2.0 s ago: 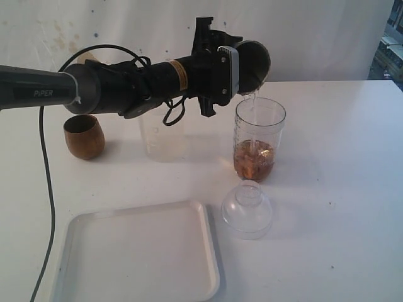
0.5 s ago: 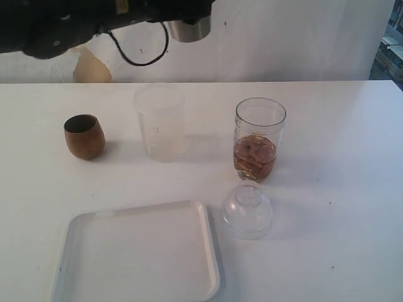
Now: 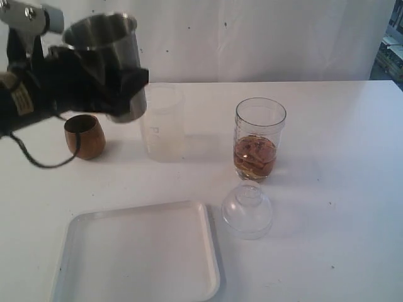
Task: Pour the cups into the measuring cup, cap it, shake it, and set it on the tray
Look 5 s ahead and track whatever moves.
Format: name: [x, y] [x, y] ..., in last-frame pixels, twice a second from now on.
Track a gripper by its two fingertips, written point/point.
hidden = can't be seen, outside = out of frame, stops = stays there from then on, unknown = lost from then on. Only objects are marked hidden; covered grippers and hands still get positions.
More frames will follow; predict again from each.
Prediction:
stainless steel cup: [110, 68] [82, 133] [103, 145] [115, 155] stops
robot's left gripper: [109, 64]/[146, 79] [74, 128]/[112, 140] [105, 141]/[138, 151] [100, 139]/[145, 155] [97, 120]/[144, 138] [85, 83]/[138, 100] [48, 30]/[91, 43] outside outside outside outside

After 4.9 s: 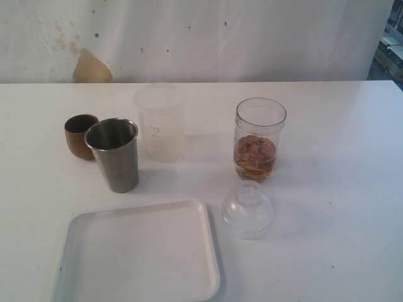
robot's right gripper: outside outside outside outside outside outside outside outside outside [348, 97]/outside [254, 188]/[288, 159]

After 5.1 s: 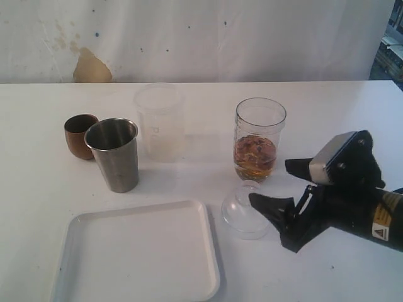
clear dome lid: [247, 210] [247, 210] [244, 214] [245, 187] [257, 134] [270, 91] [262, 98] [262, 97] [263, 97] [265, 96] [263, 99]
robot's right gripper: [251, 198]/[284, 166] [238, 207]/[265, 175] [237, 201]/[253, 183] [233, 187]/[249, 166] [268, 82]/[294, 68] [263, 72]/[287, 63] [251, 81]/[273, 73] [253, 82]/[275, 73] [252, 82]/[274, 73] [255, 72]/[278, 62] [253, 88]/[274, 79]

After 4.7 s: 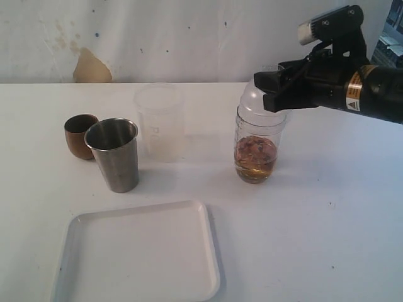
clear measuring shaker cup: [259, 140] [258, 141] [256, 142] [255, 142] [255, 142] [251, 142] [244, 143] [238, 143] [239, 140] [238, 139] [236, 139]
clear dome lid: [265, 96] [262, 101] [259, 105] [258, 105] [258, 105] [254, 106] [246, 106] [241, 106] [242, 103] stops
robot's right gripper: [255, 77]/[278, 68] [251, 90]/[273, 81] [248, 97]/[268, 86] [243, 99]/[270, 85] [249, 103]/[289, 85] [246, 132]/[284, 112] [233, 162]/[265, 143] [224, 159]/[254, 139] [221, 154]/[251, 134] [212, 146]/[242, 126] [209, 145]/[238, 124]

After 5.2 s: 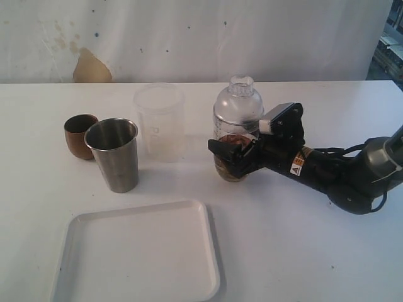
clear measuring shaker cup: [236, 139] [236, 139] [253, 90] [266, 84] [264, 90] [259, 96] [254, 103] [246, 97] [237, 88] [230, 80] [226, 75]
clear dome lid: [239, 103] [238, 103] [265, 36] [278, 28] [274, 31] [267, 39] [261, 47] [245, 45] [227, 41] [208, 41] [194, 50]
robot's right gripper: [210, 145]/[239, 124] [211, 143]/[239, 124] [219, 84]/[253, 67] [228, 77]/[269, 64] [227, 78]/[269, 67] [219, 90]/[261, 79] [223, 90]/[264, 81] [207, 105]/[246, 89] [209, 82]/[248, 60] [203, 81]/[232, 51] [205, 83]/[222, 46]

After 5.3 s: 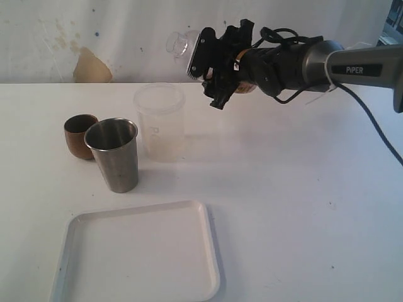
clear measuring shaker cup: [225, 69] [224, 66] [224, 62] [224, 56] [222, 50] [221, 44] [220, 40] [219, 38] [222, 32] [227, 28] [228, 26]
clear dome lid: [190, 50] [189, 57] [186, 63] [182, 62] [178, 59] [179, 59] [178, 59] [178, 58] [182, 54] [189, 51] [189, 49]
robot's right gripper: [206, 83]/[220, 44] [210, 84]/[217, 43] [213, 84]/[213, 42] [208, 75]/[205, 34] [206, 70]/[200, 29] [206, 65]/[196, 25] [206, 62]/[193, 24] [206, 60]/[193, 22] [209, 53]/[195, 15] [215, 50]/[201, 13] [215, 48]/[201, 11]

